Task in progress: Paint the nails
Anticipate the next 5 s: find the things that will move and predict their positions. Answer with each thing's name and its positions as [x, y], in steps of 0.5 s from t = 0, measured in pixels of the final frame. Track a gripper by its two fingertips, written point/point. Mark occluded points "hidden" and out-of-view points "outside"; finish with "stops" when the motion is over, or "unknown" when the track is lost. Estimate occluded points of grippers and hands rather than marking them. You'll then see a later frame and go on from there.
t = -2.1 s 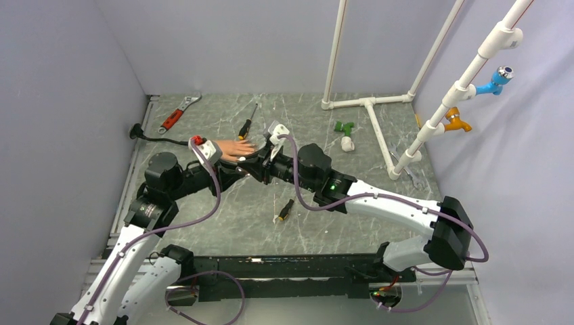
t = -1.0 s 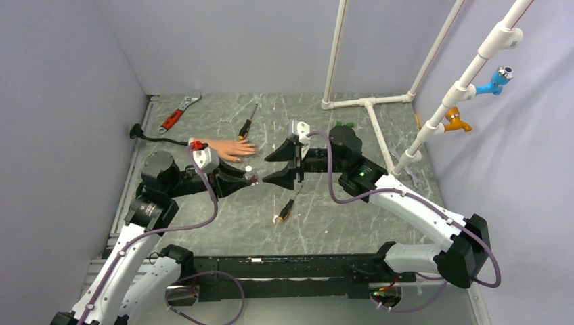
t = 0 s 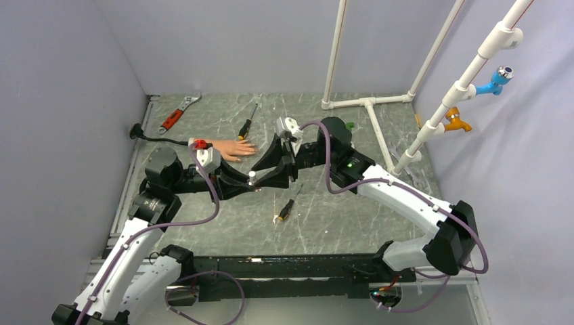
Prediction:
nail polish bottle with white cap: [254, 181] [254, 181] [252, 178] [246, 169] [243, 166] [244, 168] [251, 178] [252, 181] [252, 181] [251, 179] [250, 177]
robot's left gripper: [253, 182]/[254, 187] [254, 183]/[254, 187] [253, 179]/[253, 184] [246, 171]/[248, 175] [242, 167]/[245, 170] [242, 167]/[244, 170] [251, 179]/[252, 183] stops
robot's right gripper: [254, 184]/[251, 170] [250, 180]/[249, 176] [248, 176]/[247, 172] [241, 167]/[242, 162] [237, 163]/[239, 158] [237, 184]/[247, 156] [265, 182]/[265, 159] [257, 182]/[255, 164] [252, 182]/[250, 167] [247, 184]/[245, 175] [245, 179]/[244, 173]

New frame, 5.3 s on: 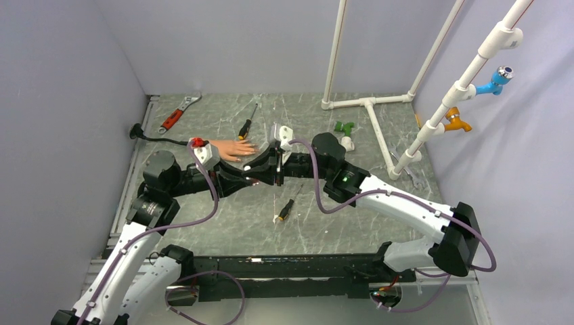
robot's left gripper: [250, 176]/[251, 180] [246, 172]/[248, 175] [245, 171]/[247, 175] [240, 164]/[242, 167] [250, 177]/[251, 181] [255, 185]/[255, 190] [255, 186]/[255, 190] [255, 184]/[255, 189] [248, 175]/[250, 179] [245, 172]/[247, 176] [242, 168]/[244, 171]
robot's right gripper: [242, 173]/[243, 168] [241, 166]/[244, 161] [239, 166]/[242, 161] [234, 182]/[250, 159] [259, 185]/[261, 161] [256, 192]/[255, 171] [252, 184]/[251, 176] [252, 180]/[251, 175] [244, 170]/[246, 166] [242, 166]/[245, 162] [240, 180]/[255, 153]

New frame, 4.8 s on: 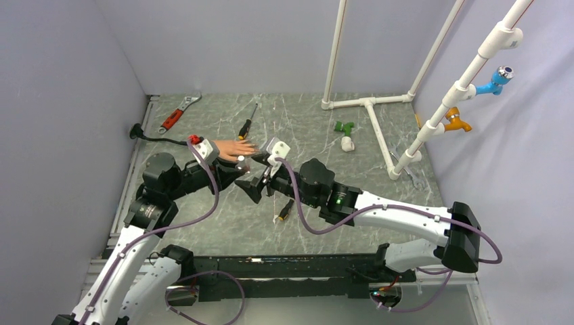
nail polish bottle with white cap: [243, 166] [248, 172] [253, 179] [254, 181] [254, 180] [244, 167] [242, 164] [243, 165] [247, 170] [254, 179] [254, 180]
robot's left gripper: [241, 167]/[244, 171] [247, 172]/[248, 177] [253, 181]/[253, 186] [254, 183]/[254, 187] [253, 180]/[254, 185] [244, 169]/[246, 172] [240, 166]/[243, 169] [240, 165]/[242, 168] [248, 172]/[250, 176] [253, 180]/[254, 185] [254, 182]/[254, 186]
robot's right gripper: [235, 180]/[251, 157] [255, 178]/[262, 151] [252, 188]/[253, 167] [249, 186]/[249, 173] [248, 178]/[249, 173] [238, 164]/[240, 160] [236, 159]/[239, 155] [236, 166]/[250, 148] [253, 186]/[254, 166] [253, 188]/[252, 170] [248, 180]/[247, 174]

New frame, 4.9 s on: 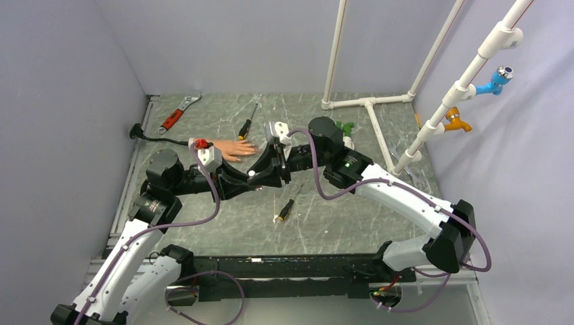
nail polish bottle with white cap: [254, 180] [252, 176] [245, 168] [240, 163] [238, 160] [242, 165] [249, 174] [254, 181] [251, 174] [246, 168] [244, 166]
robot's left gripper: [254, 182]/[255, 186] [252, 176]/[253, 180] [242, 168]/[245, 171] [239, 164]/[241, 168] [235, 161]/[238, 164] [246, 170]/[248, 174] [254, 182]/[254, 186] [254, 183]/[255, 187] [253, 178]/[254, 182] [245, 169]/[247, 173] [241, 167]/[244, 170]
robot's right gripper: [248, 182]/[247, 172] [247, 173]/[247, 168] [237, 163]/[239, 159] [234, 158]/[238, 154] [231, 161]/[248, 143] [256, 176]/[257, 151] [253, 185]/[251, 164] [249, 180]/[248, 173] [248, 174]/[247, 170] [240, 164]/[241, 160] [236, 167]/[245, 150]

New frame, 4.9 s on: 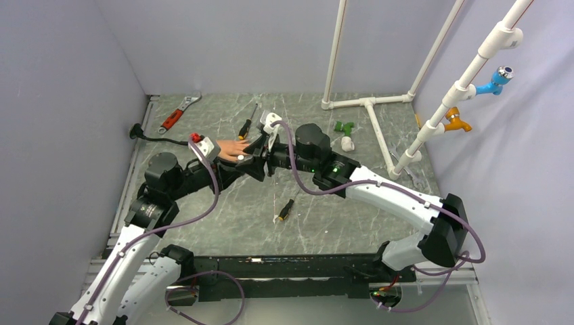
nail polish bottle with white cap: [243, 165] [251, 174] [255, 179] [256, 182] [256, 182] [256, 182] [256, 182] [255, 181] [254, 180] [256, 173] [240, 185]
robot's left gripper: [241, 167]/[244, 170] [250, 176]/[251, 180] [254, 182]/[255, 187] [255, 183]/[256, 187] [255, 183]/[256, 188] [255, 183]/[256, 187] [255, 183]/[256, 188] [254, 182]/[256, 189] [250, 170]/[257, 193] [215, 147]/[238, 165] [187, 147]/[216, 153]
robot's right gripper: [236, 167]/[243, 152] [262, 178]/[263, 156] [265, 188]/[263, 169] [263, 189]/[260, 172] [258, 186]/[257, 181] [259, 190]/[257, 181] [258, 189]/[257, 183] [258, 189]/[257, 183] [257, 186]/[256, 180] [259, 179]/[259, 173] [243, 188]/[245, 183]

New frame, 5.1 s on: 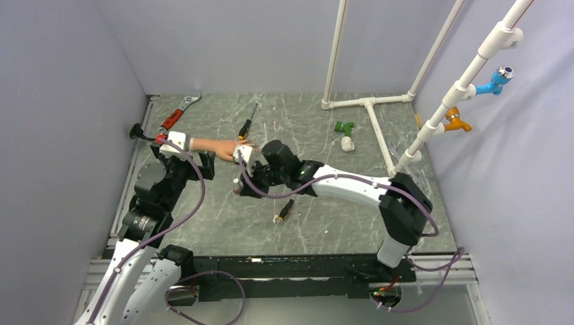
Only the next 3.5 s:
nail polish bottle with white cap: [238, 187] [226, 191] [222, 205] [218, 212] stops
robot's left gripper: [184, 146]/[213, 152] [169, 148]/[201, 149] [169, 148]/[201, 150] [169, 148]/[201, 150] [169, 148]/[200, 150] [168, 148]/[200, 150] [168, 148]/[200, 151] [173, 148]/[204, 152]
robot's right gripper: [241, 192]/[242, 187] [228, 197]/[230, 192] [223, 211]/[225, 206] [219, 215]/[221, 210] [218, 222]/[221, 210] [227, 221]/[235, 196] [242, 198]/[258, 175] [276, 179]/[301, 166]

